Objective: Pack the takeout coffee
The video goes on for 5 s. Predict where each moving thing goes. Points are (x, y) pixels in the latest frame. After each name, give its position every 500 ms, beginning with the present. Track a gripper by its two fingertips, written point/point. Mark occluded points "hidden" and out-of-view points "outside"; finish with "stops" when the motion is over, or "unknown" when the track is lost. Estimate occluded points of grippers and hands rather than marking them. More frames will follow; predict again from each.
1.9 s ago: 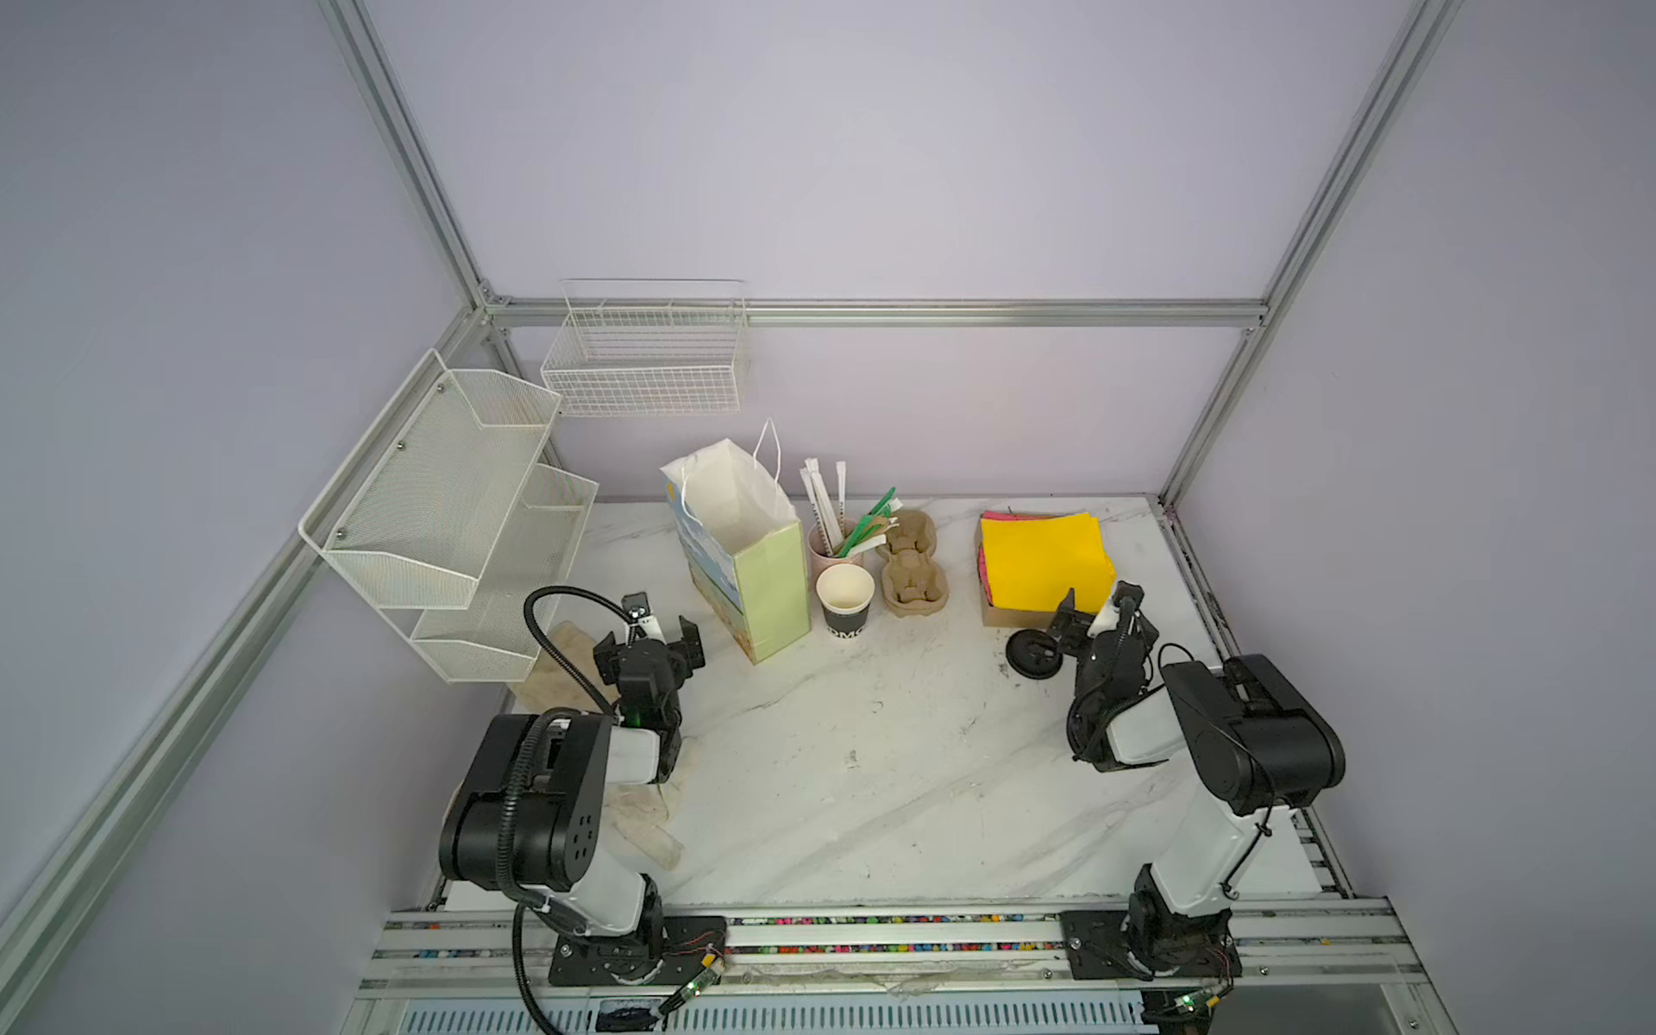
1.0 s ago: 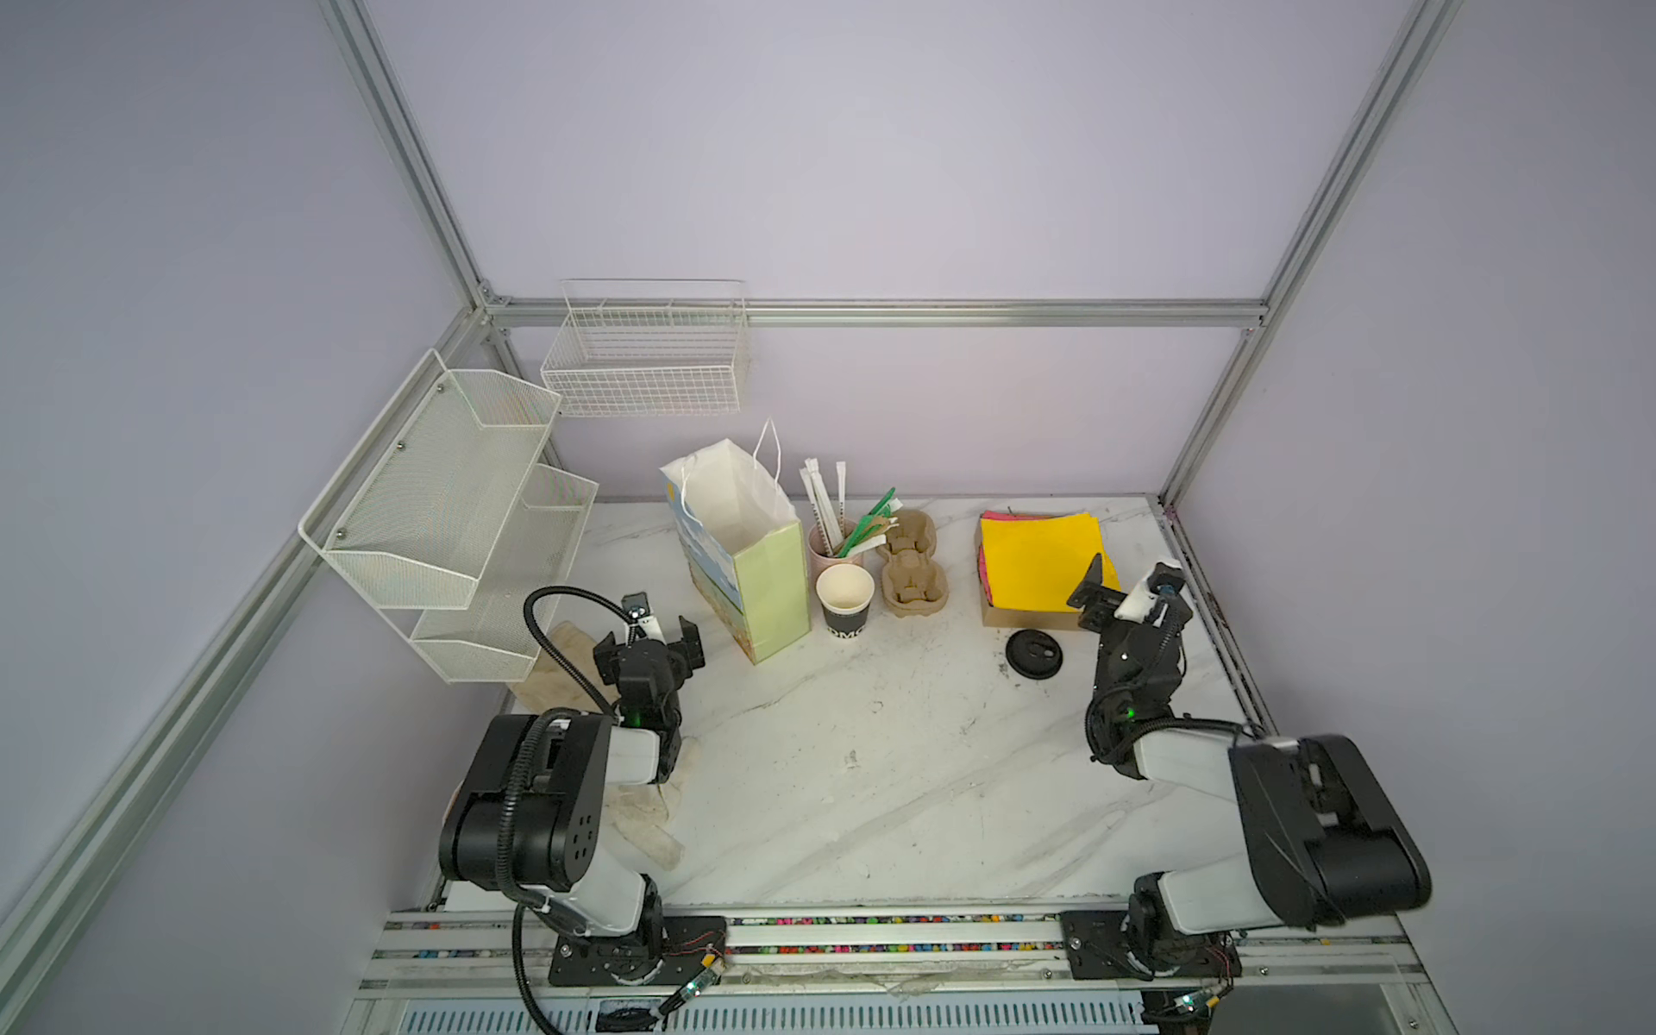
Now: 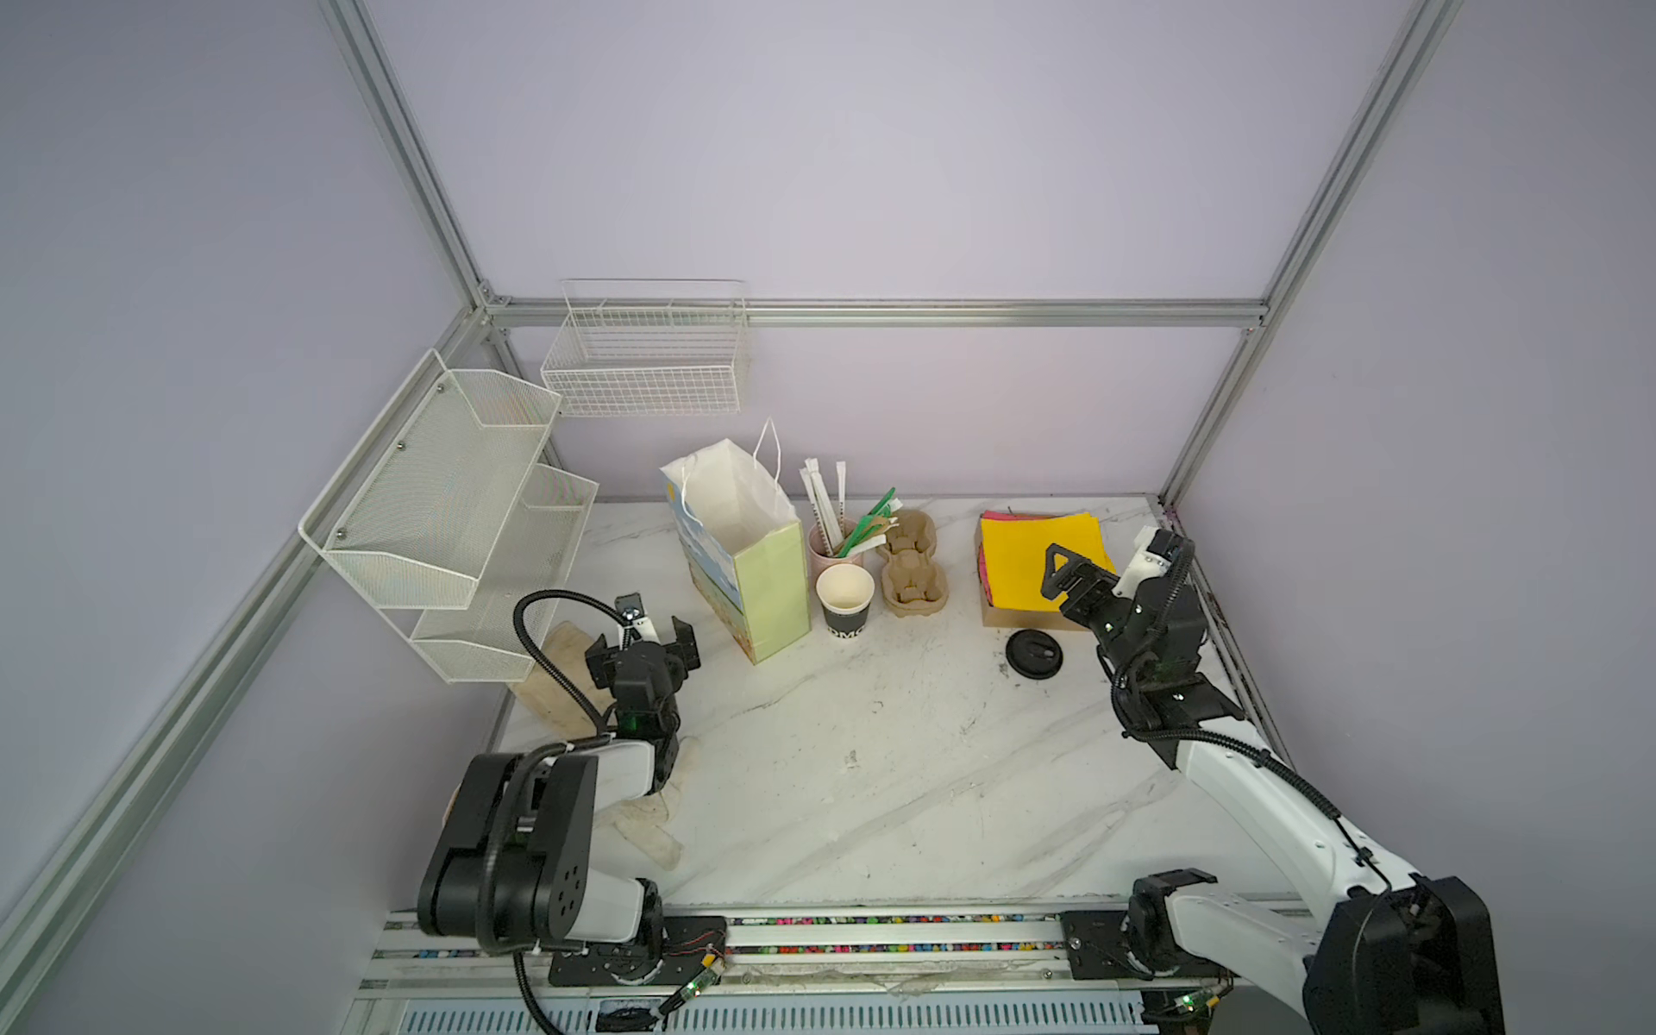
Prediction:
paper coffee cup: (844, 600) (844, 600) (844, 600) (844, 600) (844, 600) (845, 601) (847, 604) (854, 609) (859, 620) (869, 656) (879, 693)
robot's left gripper: (606, 635)/(672, 620) (620, 613)/(683, 584) (711, 639)/(781, 613) (779, 624)/(845, 610) (803, 617)/(852, 608) (801, 607)/(841, 593) (813, 614)/(843, 604) (819, 609)/(837, 603) (825, 608)/(831, 607) (834, 599)/(836, 598) (844, 645)/(845, 645)
robot's right gripper: (1053, 548)/(1101, 573) (1065, 553)/(1115, 586) (1040, 591)/(1095, 621) (1046, 592)/(1103, 620) (1046, 593)/(1102, 618) (1034, 598)/(1090, 619) (1027, 603)/(1083, 623) (1026, 606)/(1082, 625) (1025, 609)/(1081, 628) (1019, 624)/(1077, 648) (1014, 637)/(1073, 661)

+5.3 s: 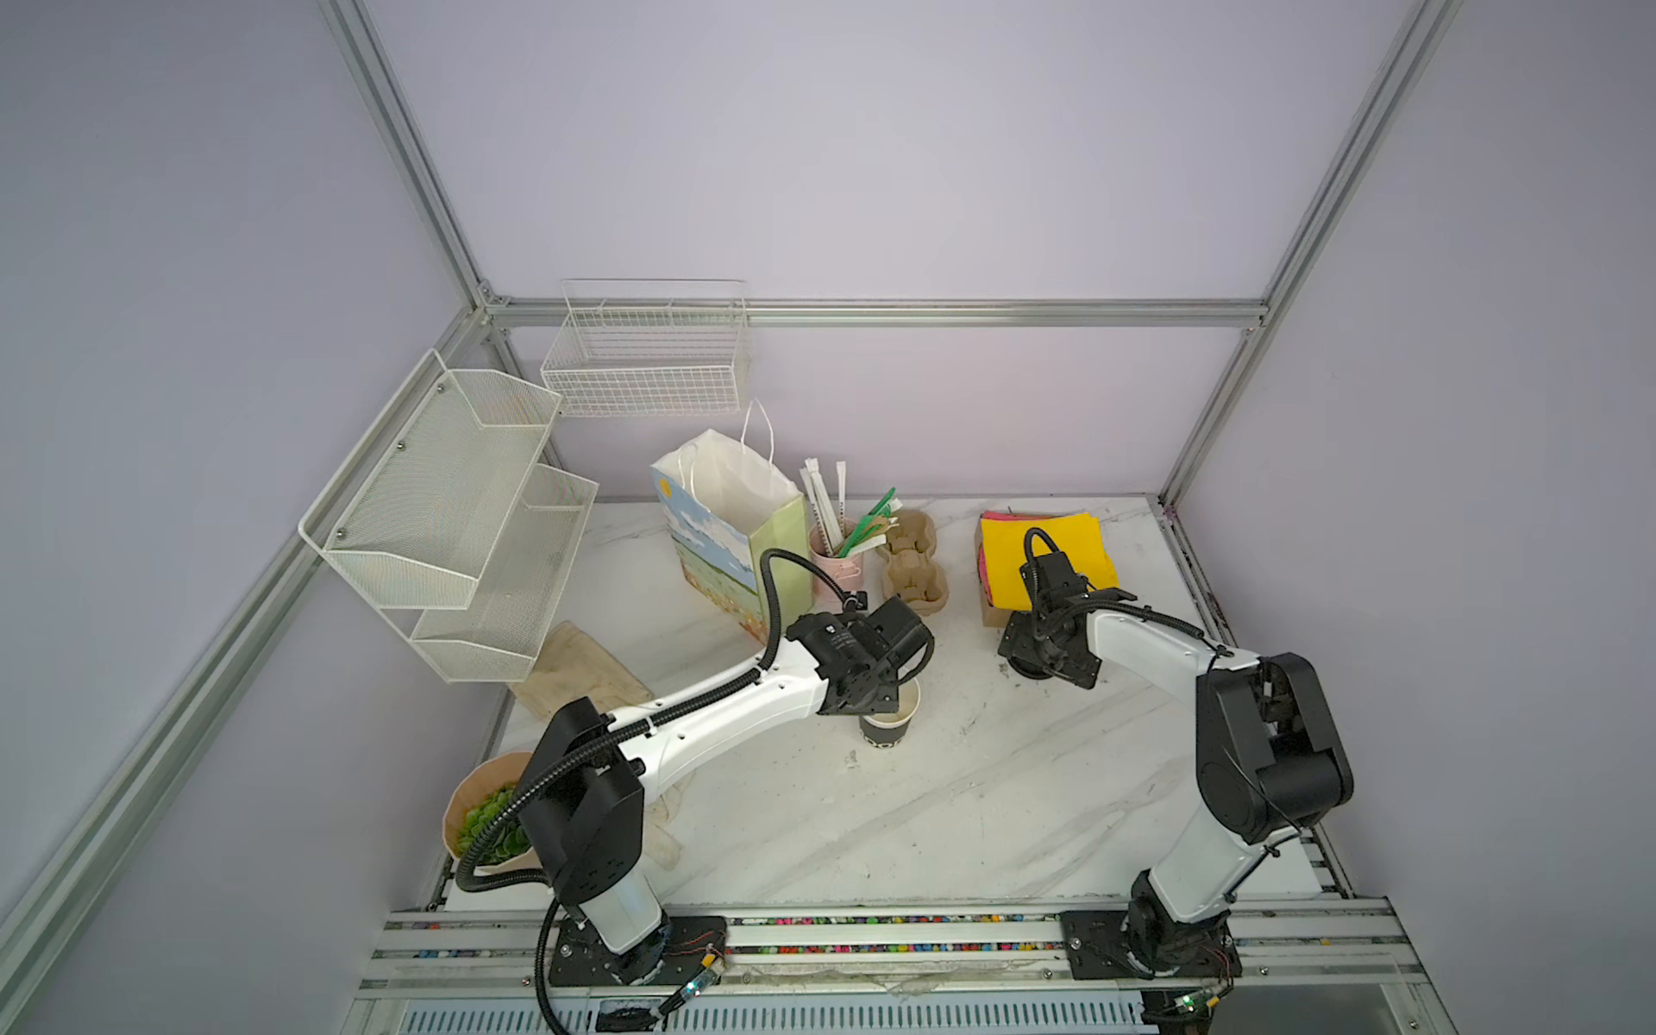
black cup lid: (1032, 652) (1032, 652) (1032, 652) (1032, 652) (1021, 657) (961, 683) (902, 709) (867, 724) stops
robot's left gripper: (859, 691)/(861, 691) (863, 714)/(865, 714) (859, 722)/(864, 723) (847, 722)/(862, 723) (820, 703)/(871, 708) (762, 649)/(836, 650) (711, 615)/(783, 603) (709, 624)/(779, 612) stops
robot's right gripper: (1016, 647)/(1073, 670) (1019, 645)/(1070, 665) (1013, 645)/(1063, 664) (1011, 644)/(1059, 661) (1013, 646)/(1057, 661) (975, 646)/(1022, 653) (885, 690)/(933, 681) (850, 736)/(897, 719) stops

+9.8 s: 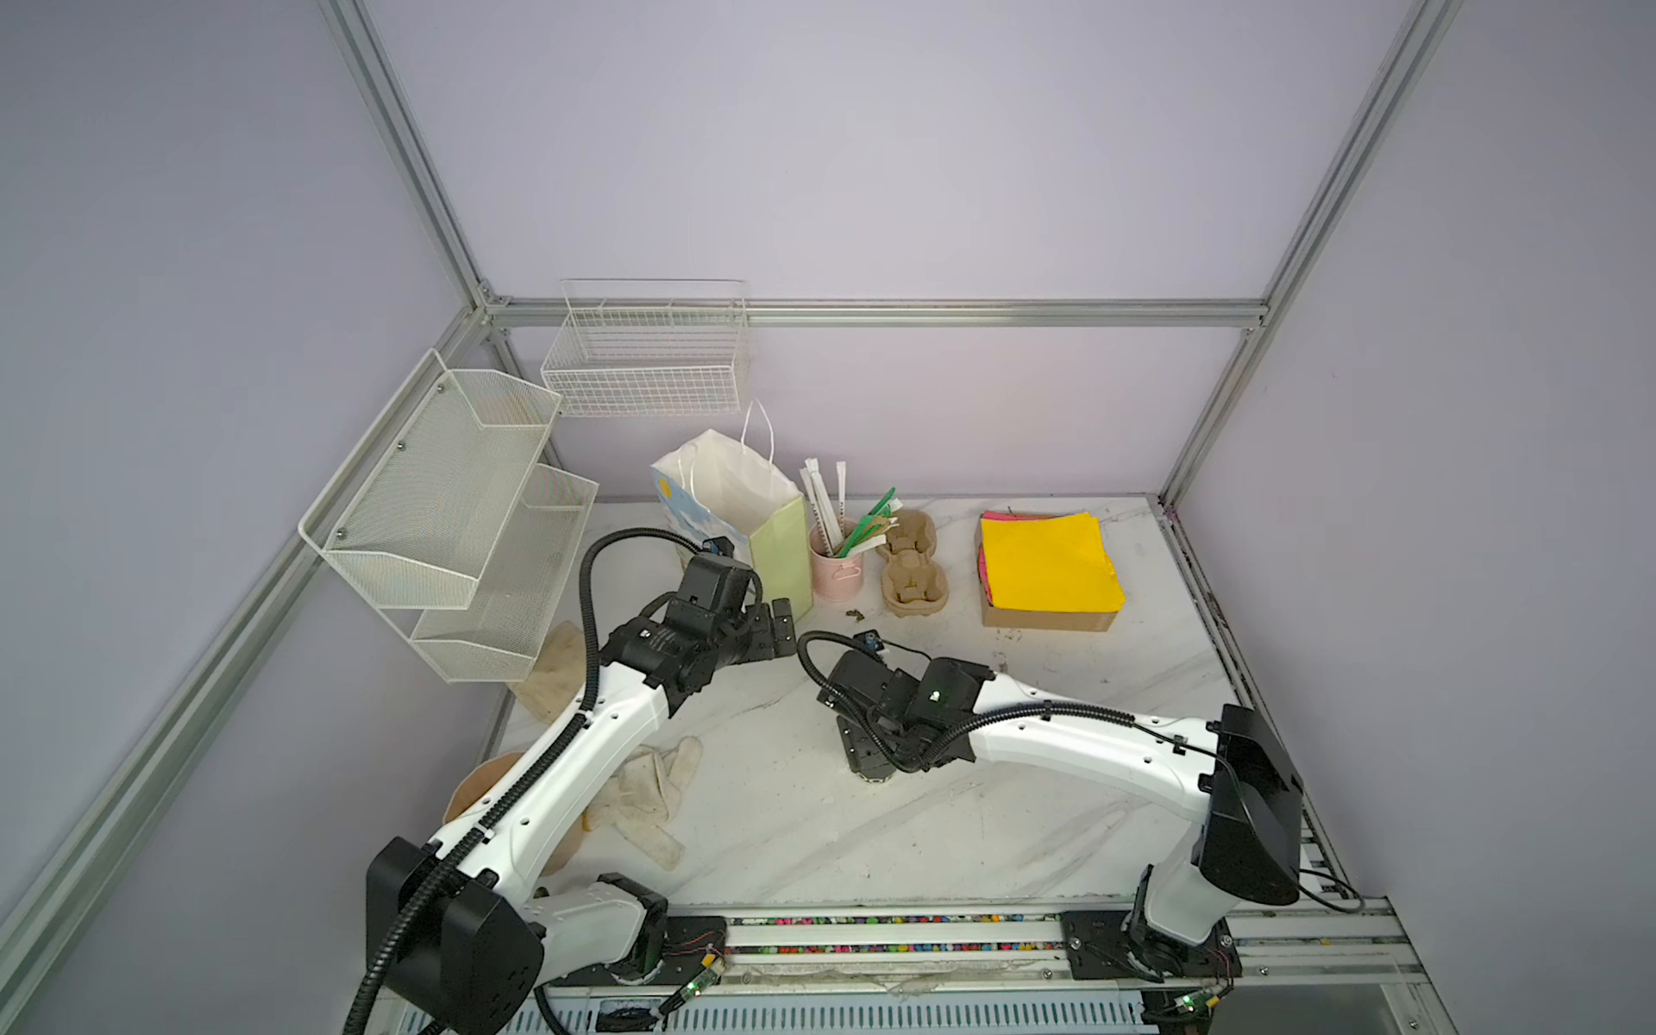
paper coffee cup: (875, 745) (875, 751) (918, 713) (1009, 634) (1056, 636) (1062, 634) (1075, 636) stops
black cup lid: (872, 737) (875, 741) (919, 701) (1013, 619) (1061, 621) (1065, 617) (1079, 620) stops
robot's right gripper: (852, 742)/(903, 726) (851, 747)/(901, 732) (863, 717)/(914, 706) (1003, 611)/(1054, 620) (1042, 607)/(1089, 621) (1039, 598)/(1095, 618) (1037, 568)/(1093, 590) (980, 555)/(1013, 574) (932, 583)/(961, 595) (935, 577)/(957, 585) (937, 578)/(952, 584)

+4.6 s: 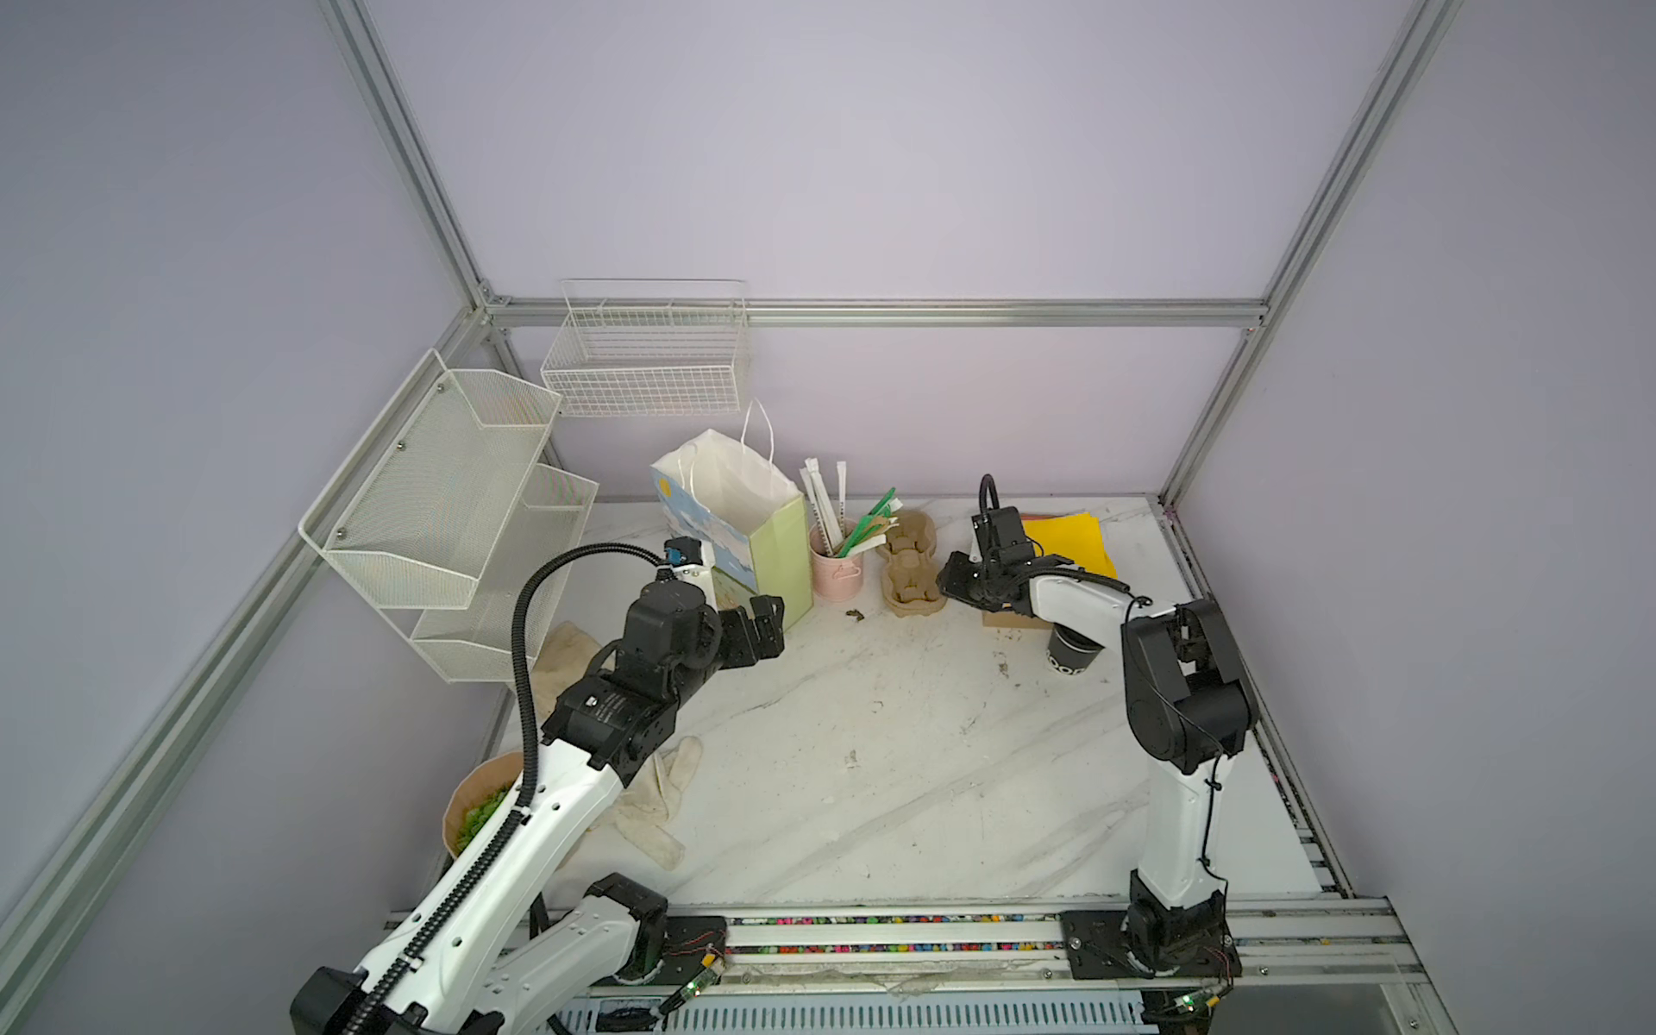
brown pulp cup carrier: (911, 561) (909, 561) (908, 561) (906, 561) (905, 561) (906, 561) (912, 558) (916, 549) (931, 553) (957, 604) (976, 686)
robot's right gripper: (936, 578)/(955, 586) (934, 574)/(949, 579) (931, 574)/(946, 579) (935, 576)/(943, 578) (936, 577)/(938, 578) (931, 573)/(933, 574) (943, 570)/(944, 571) (945, 561)/(946, 562) (966, 545)/(967, 546) (1005, 634)/(1007, 635) (1015, 707)/(1016, 708)

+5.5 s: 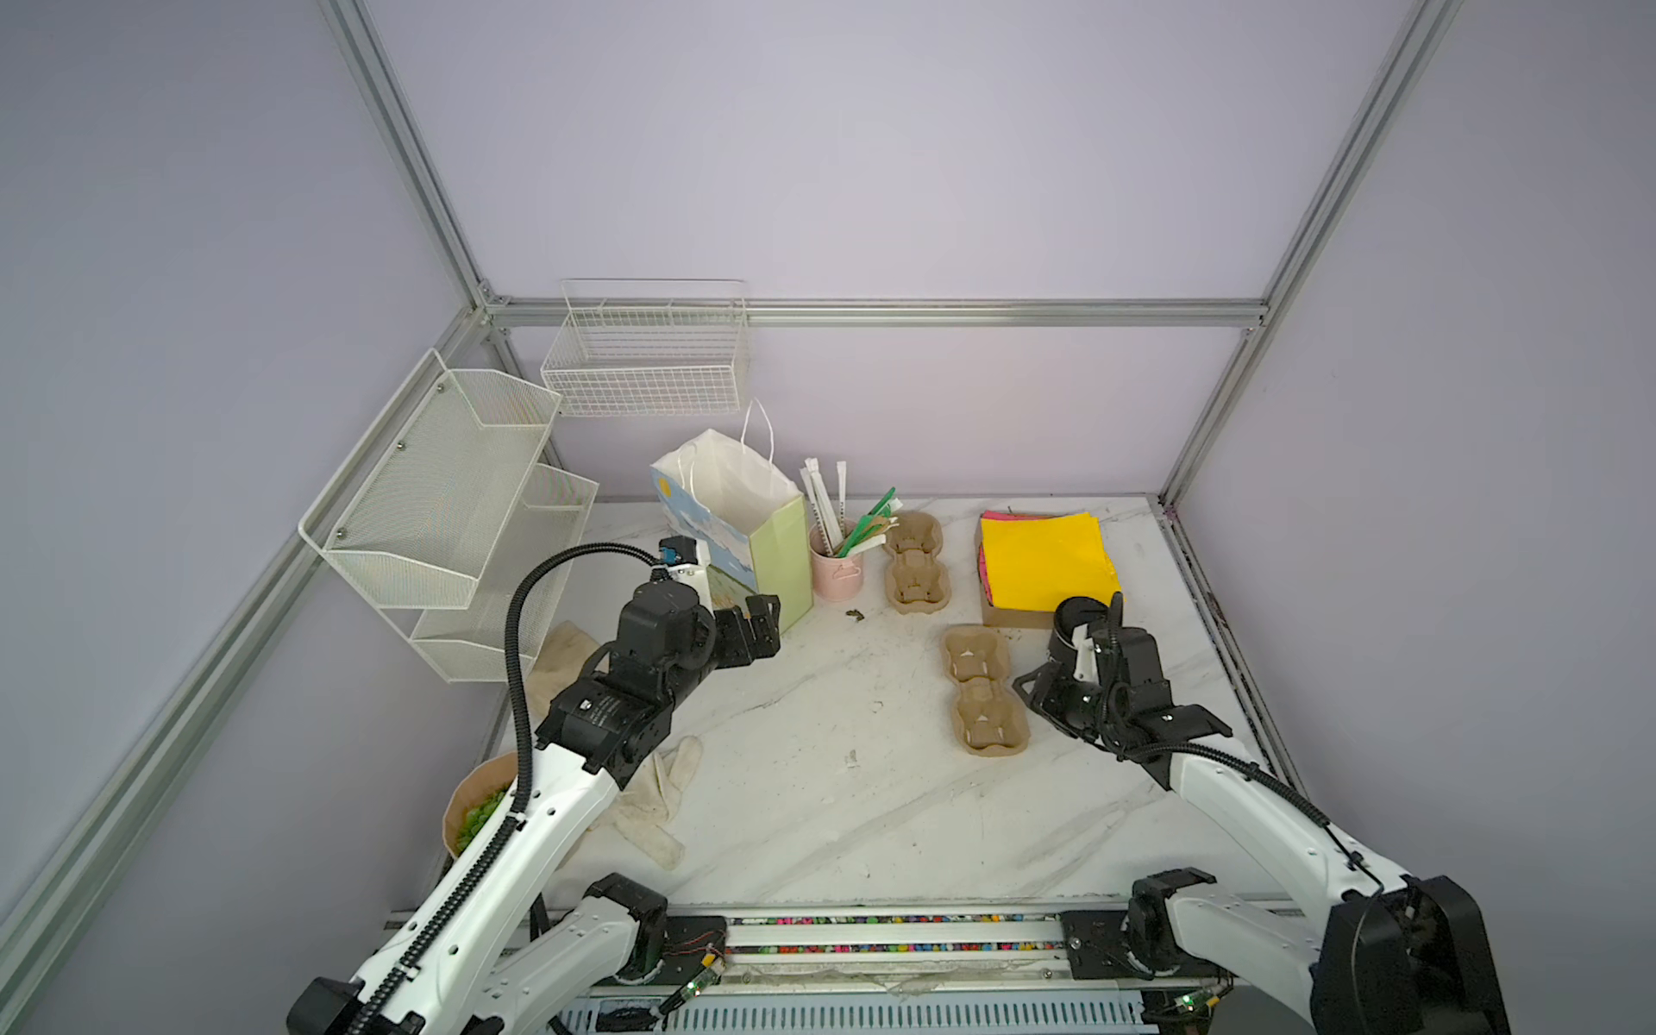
green and white paper bag: (737, 536) (737, 536) (737, 536) (737, 536) (737, 536) (746, 538) (761, 541) (784, 592) (807, 642) (830, 677) (849, 655)
robot's left gripper: (709, 611)/(777, 601) (700, 613)/(769, 601) (686, 597)/(757, 582) (653, 542)/(715, 509) (683, 537)/(727, 510) (703, 528)/(722, 515) (710, 523)/(711, 522) (667, 540)/(669, 539) (720, 652)/(722, 651) (777, 661)/(779, 660) (800, 640)/(802, 639)
robot's right gripper: (1016, 684)/(1035, 698) (1008, 582)/(1044, 603) (932, 567)/(971, 579) (933, 569)/(974, 580) (931, 572)/(973, 579) (928, 579)/(970, 585) (918, 589)/(961, 592) (916, 581)/(958, 582) (942, 597)/(993, 604) (955, 651)/(1019, 662) (962, 666)/(1029, 678)

